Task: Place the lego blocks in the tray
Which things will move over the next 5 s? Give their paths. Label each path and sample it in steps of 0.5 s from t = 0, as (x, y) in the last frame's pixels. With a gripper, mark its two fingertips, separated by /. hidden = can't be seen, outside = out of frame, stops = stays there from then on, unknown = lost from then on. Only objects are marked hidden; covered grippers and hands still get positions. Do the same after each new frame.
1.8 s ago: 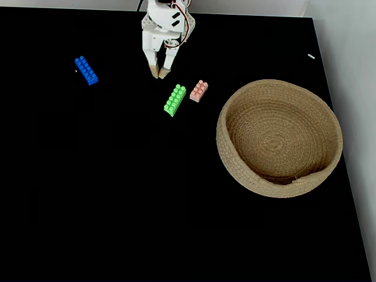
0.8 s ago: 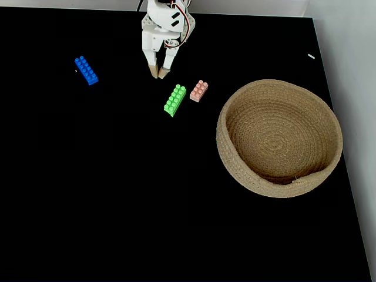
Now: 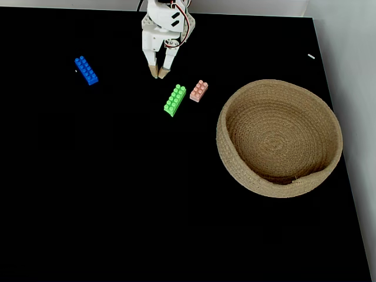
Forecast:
pink lego block: (199, 91) (199, 91) (199, 91) (199, 91) (197, 91) (195, 91) (205, 84) (249, 107) (275, 135) (278, 140) (278, 140)
white robot gripper: (157, 78)/(160, 78) (166, 79)/(180, 82) (174, 79)/(191, 86) (183, 79)/(202, 89) (189, 82)/(207, 93) (191, 87)/(203, 96) (200, 83)/(215, 89) (240, 107)/(259, 110) (233, 106)/(275, 107) (168, 93)/(203, 105) (159, 93)/(188, 108)

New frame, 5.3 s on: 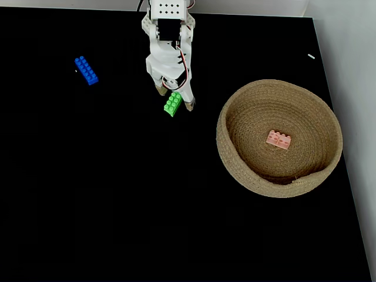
green lego block: (175, 100) (170, 98) (214, 96) (223, 115) (231, 133) (236, 145) stops
blue lego block: (86, 70) (86, 70) (86, 70) (86, 70) (86, 70) (86, 70) (86, 70) (86, 70) (79, 72) (130, 83) (197, 97)
white robot gripper: (163, 95)/(190, 110) (165, 96)/(178, 105) (206, 100)/(224, 103) (176, 88)/(204, 91) (146, 76)/(184, 79) (115, 68)/(158, 68) (83, 65)/(124, 59) (75, 75)/(112, 67) (71, 80)/(91, 79) (123, 91)/(140, 92) (188, 104)/(206, 106)

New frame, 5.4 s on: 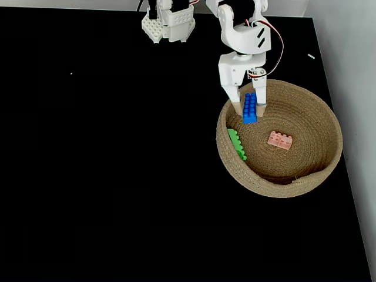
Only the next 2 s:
blue lego block: (250, 107) (248, 126) (247, 140) stops
white robot gripper: (241, 115)/(259, 116) (201, 107)/(211, 108) (167, 99)/(171, 99) (159, 87)/(163, 87) (158, 79)/(162, 79)

